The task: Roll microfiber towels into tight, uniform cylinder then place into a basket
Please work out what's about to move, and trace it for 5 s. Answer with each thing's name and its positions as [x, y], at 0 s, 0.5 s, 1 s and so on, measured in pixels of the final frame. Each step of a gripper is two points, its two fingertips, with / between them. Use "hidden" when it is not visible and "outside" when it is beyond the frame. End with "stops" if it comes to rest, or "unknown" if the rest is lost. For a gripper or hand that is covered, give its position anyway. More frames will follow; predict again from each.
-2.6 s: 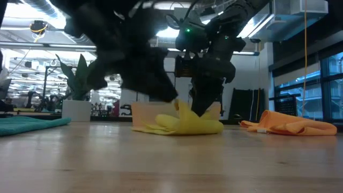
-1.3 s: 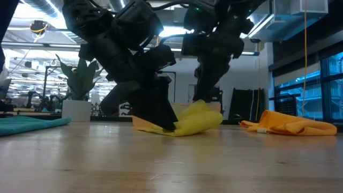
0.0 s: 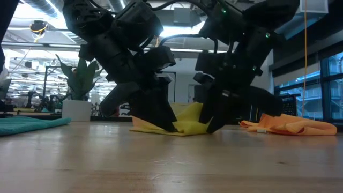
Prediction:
yellow microfiber towel: [179, 122] [183, 121] [187, 120] [190, 115] [189, 113] [187, 118] [182, 120] [180, 121] stops
robot's left gripper: [176, 126]/[172, 130] [175, 125]/[172, 129] [165, 96]/[161, 99] [155, 128]/[151, 133] [158, 131]/[153, 135] [158, 131]/[153, 136] [154, 127]/[148, 132] [156, 83]/[151, 87] [163, 119]/[157, 124] [160, 125]/[154, 129] [157, 127]/[150, 132]
robot's right gripper: [209, 133]/[201, 126] [203, 134]/[203, 134] [212, 125]/[212, 125] [214, 106]/[214, 106] [212, 89]/[212, 90] [200, 112]/[200, 112] [195, 119]/[195, 119] [193, 119]/[193, 119] [192, 121]/[192, 121] [192, 116]/[188, 119] [218, 97]/[210, 103]

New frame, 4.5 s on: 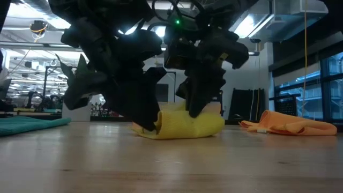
robot's left gripper: [160, 125]/[154, 129] [157, 127]/[150, 132] [157, 127]/[150, 131] [153, 129]/[145, 134] [154, 83]/[147, 86] [130, 56]/[124, 57] [124, 42]/[119, 40] [136, 83]/[132, 83] [151, 129]/[147, 132] stops
robot's right gripper: [192, 116]/[188, 119] [218, 97]/[210, 103] [214, 108]/[211, 110] [217, 105]/[215, 109] [227, 101]/[223, 104] [231, 76]/[226, 78] [217, 61]/[209, 64] [211, 95]/[201, 95] [197, 119]/[192, 114] [198, 143]/[191, 138] [205, 145]/[196, 140]

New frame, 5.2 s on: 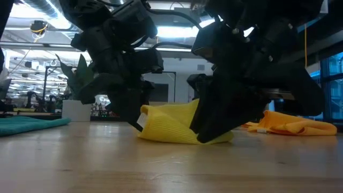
yellow microfiber towel: [184, 123] [183, 123] [180, 113] [175, 115] [171, 117] [167, 120] [167, 120] [169, 121] [173, 121] [162, 120] [154, 112]
robot's left gripper: [151, 131]/[147, 134] [151, 132]/[147, 134] [145, 133]/[138, 137] [140, 135]/[131, 139] [131, 134]/[122, 138] [141, 75]/[135, 75] [143, 120]/[137, 123] [153, 129]/[150, 134] [151, 143]/[150, 144] [148, 146]/[148, 146] [137, 118]/[137, 118]
robot's right gripper: [204, 148]/[194, 142] [197, 142]/[197, 142] [194, 106]/[193, 106] [174, 99]/[174, 100] [175, 116]/[175, 117] [175, 119]/[176, 120] [176, 120]/[176, 120] [176, 120]/[176, 120] [174, 117]/[174, 120] [185, 93]/[185, 102] [215, 81]/[215, 84]

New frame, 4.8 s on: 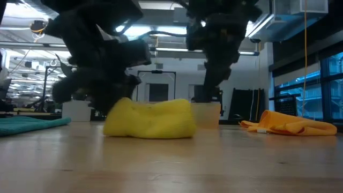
yellow microfiber towel: [151, 120] [159, 102] [168, 76] [178, 86] [182, 110] stops
robot's left gripper: [135, 134]/[135, 134] [151, 98]/[151, 98] [163, 66]/[163, 66] [179, 73]/[179, 73] [183, 105]/[183, 105] [179, 108]/[178, 109] [180, 88]/[180, 90] [162, 59]/[161, 59] [120, 58]/[119, 58] [65, 51]/[62, 50] [36, 51]/[34, 50]
robot's right gripper: [205, 90]/[205, 94] [234, 72]/[233, 72] [240, 67]/[240, 67] [240, 67]/[240, 67] [239, 67]/[239, 66] [237, 66]/[237, 66] [236, 66]/[236, 66] [234, 66]/[235, 65] [221, 59]/[223, 61] [213, 61]/[216, 62] [215, 61]/[217, 62]

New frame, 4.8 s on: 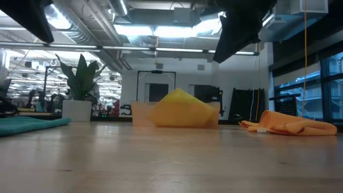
teal microfiber towel: [21, 125] [21, 125] [24, 127] [38, 132] [56, 136] [60, 137] stops
robot's left gripper: [50, 42]/[47, 40] outside [0, 134]/outside [30, 145]/[23, 145] [78, 138]/[72, 138] [47, 110]/[36, 111] outside outside outside outside outside
robot's right gripper: [215, 61]/[218, 63] [215, 61]/[217, 62] [215, 61]/[217, 62] [214, 60]/[216, 61] [208, 55]/[210, 57] [185, 65]/[180, 66] [114, 81]/[109, 76] [78, 79]/[76, 76] [80, 83]/[79, 80] [82, 85]/[81, 82] [88, 130]/[84, 116]

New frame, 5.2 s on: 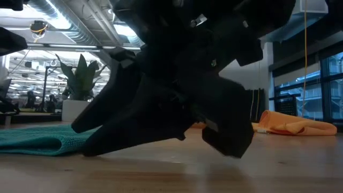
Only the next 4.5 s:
teal microfiber towel: [60, 137] [59, 137] [58, 133] [57, 126] [55, 119] [55, 116] [55, 117] [59, 116] [70, 114] [73, 117]
robot's left gripper: outside outside outside outside outside [17, 101]/[1, 106] [27, 117]/[16, 121] [6, 138]/outside [2, 133]/[1, 133] [29, 127]/[29, 127]
robot's right gripper: [85, 155]/[77, 132] [77, 156]/[73, 135] [78, 150]/[77, 148] [71, 131]/[71, 130] [68, 99]/[68, 99] [69, 91]/[69, 91] [70, 92]/[70, 92] [72, 93]/[72, 93] [88, 87]/[88, 87] [112, 103]/[112, 103]

